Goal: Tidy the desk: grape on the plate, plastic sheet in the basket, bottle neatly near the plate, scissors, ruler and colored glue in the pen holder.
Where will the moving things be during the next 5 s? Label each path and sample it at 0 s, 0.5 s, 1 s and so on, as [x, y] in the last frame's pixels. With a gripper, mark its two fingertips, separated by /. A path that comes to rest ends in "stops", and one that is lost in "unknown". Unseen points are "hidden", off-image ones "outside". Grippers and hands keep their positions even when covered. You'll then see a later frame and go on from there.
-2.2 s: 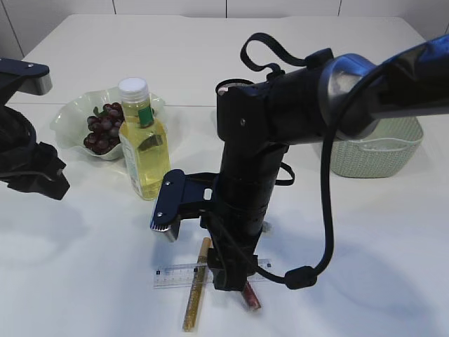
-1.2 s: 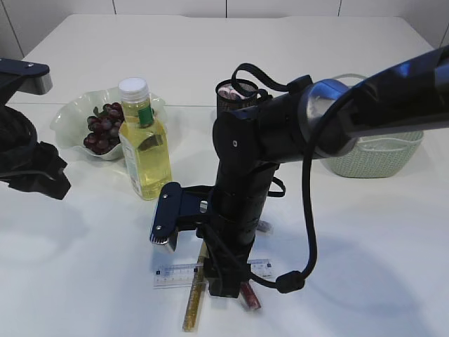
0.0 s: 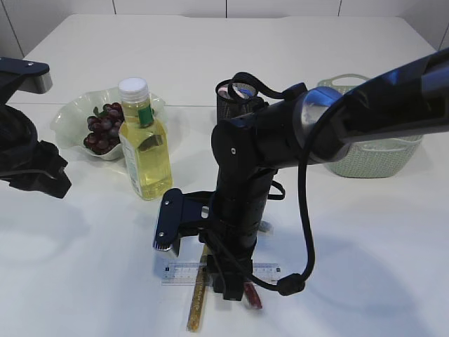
clear plastic ruler: [221, 274] [210, 250] [207, 205] [228, 135] [235, 61] [221, 41] [221, 30] [220, 45] [230, 80] [240, 104] [242, 105]
robot's left gripper: [40, 183]/[63, 189] [40, 183]/[62, 190] [38, 187]/[60, 193] [33, 198]/[54, 204] [33, 198]/[54, 205] [32, 199]/[54, 205] [29, 203]/[50, 210] [28, 203]/[49, 210] [26, 203]/[47, 210] [23, 203]/[44, 210] [19, 210]/[39, 218]
robot's right gripper: [221, 288]/[220, 268] [214, 270]/[214, 250] [203, 217]/[206, 199] [223, 136]/[230, 124] [226, 70]/[237, 62] [212, 48]/[222, 40] [213, 34]/[224, 26] [211, 46]/[222, 39] [210, 55]/[223, 48] [213, 52]/[228, 48] [225, 23]/[243, 21]

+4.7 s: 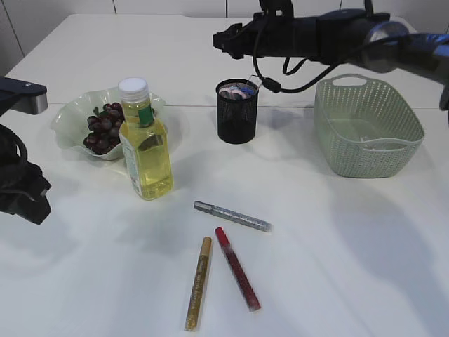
robot's left gripper: [20, 207]/[41, 215] [18, 211]/[39, 218] [19, 210]/[39, 218] [26, 209]/[46, 216] [29, 205]/[49, 211] [31, 205]/[50, 211] [32, 205]/[51, 210] stops
robot's right gripper: [218, 40]/[234, 36] [229, 12]/[249, 10] [238, 127]/[257, 117] [220, 199]/[228, 180] [216, 211]/[223, 195] [229, 209]/[235, 191] [225, 218]/[233, 199] [226, 223]/[233, 204] [228, 220]/[234, 203] [228, 218]/[234, 203] [229, 215]/[232, 208]

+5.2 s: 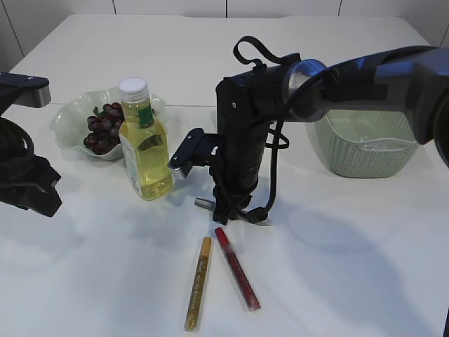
silver glitter glue pen: [233, 212] [239, 198] [243, 128] [240, 83] [237, 42] [235, 45] [233, 93] [232, 112] hidden hidden hidden
robot's left gripper: [33, 202]/[52, 208] [33, 202]/[53, 208] [36, 202]/[56, 207] [40, 203]/[60, 207] stops
robot's right gripper: [229, 214]/[231, 209] [231, 204]/[234, 200] [240, 130]/[243, 129] [230, 30]/[233, 29] [235, 31]/[238, 29] [232, 47]/[235, 46] [228, 49]/[239, 46] [247, 48]/[260, 48] [235, 129]/[252, 126] [209, 209]/[229, 200] [235, 279]/[256, 265]

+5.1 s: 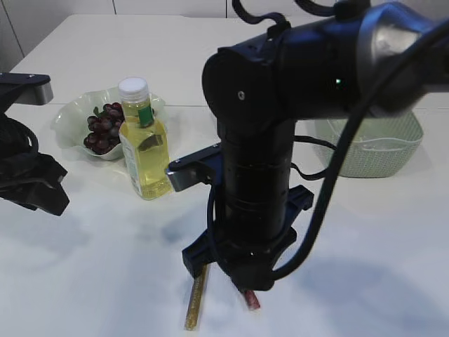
red glitter glue pen: [237, 268] [237, 268] [237, 268] [237, 268] [237, 268] [237, 268] [241, 268] [236, 253] [239, 172] [242, 64] [238, 21]
robot's right gripper: [240, 286]/[261, 271] [213, 253]/[233, 241] [234, 249]/[256, 240] [226, 253]/[253, 241] [225, 263]/[252, 251] [226, 273]/[253, 261] [234, 270]/[245, 265] [234, 267]/[240, 263] [233, 175]/[238, 175] [243, 39]/[248, 41] [233, 15]/[237, 15]

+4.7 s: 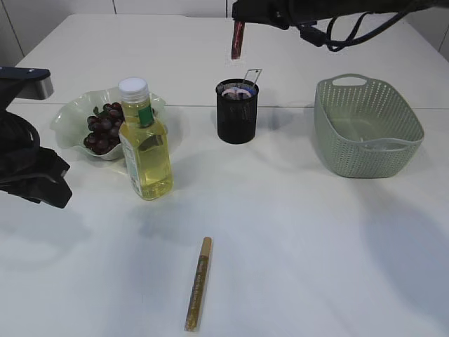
red glitter glue pen: [239, 20] [237, 21] [235, 32] [235, 81] [234, 111] [234, 111] hidden hidden [234, 111] stops
robot's left gripper: [45, 195]/[64, 199] [43, 196]/[62, 200] [41, 199]/[59, 203] [40, 199]/[59, 204] [39, 200]/[58, 204] [37, 203]/[56, 208] [37, 204]/[56, 208] [40, 204]/[59, 209] stops
robot's right gripper: [236, 13]/[240, 15] [233, 20]/[237, 20] [232, 35]/[235, 34] [230, 47]/[237, 45] [229, 43]/[240, 43] [257, 42]/[272, 43] [221, 62]/[243, 62] [194, 213]/[221, 208] [173, 250]/[199, 254] [186, 269]/[210, 272] [187, 269]/[210, 271]

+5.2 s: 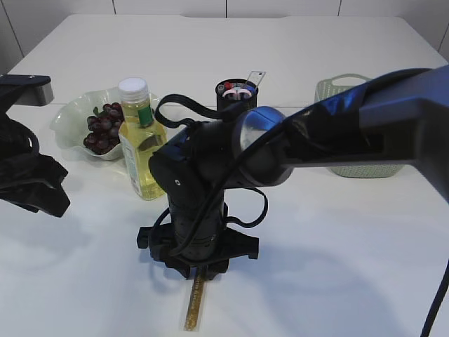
gold glitter glue pen: [199, 284] [199, 284] [196, 282] [204, 213] [238, 108] [236, 71] [234, 34] [234, 39] [234, 71] [234, 103] [234, 103]
robot's left gripper: [43, 204]/[62, 208] [43, 204]/[62, 208] [43, 204]/[62, 208] [43, 204]/[62, 208] [43, 204]/[62, 207] [48, 201]/[67, 204] [48, 200]/[67, 203] [48, 200]/[67, 203] [47, 196]/[66, 200] [47, 196]/[66, 200] [45, 200]/[64, 204]
robot's right gripper: [188, 272]/[211, 273] [191, 273]/[209, 274] [195, 273]/[201, 273] [200, 210]/[205, 210] [235, 98]/[239, 99] [241, 2]/[245, 3] outside [234, 32]/[237, 32] [228, 50]/[238, 47] [236, 22]/[250, 21] [282, 16]/[300, 13]

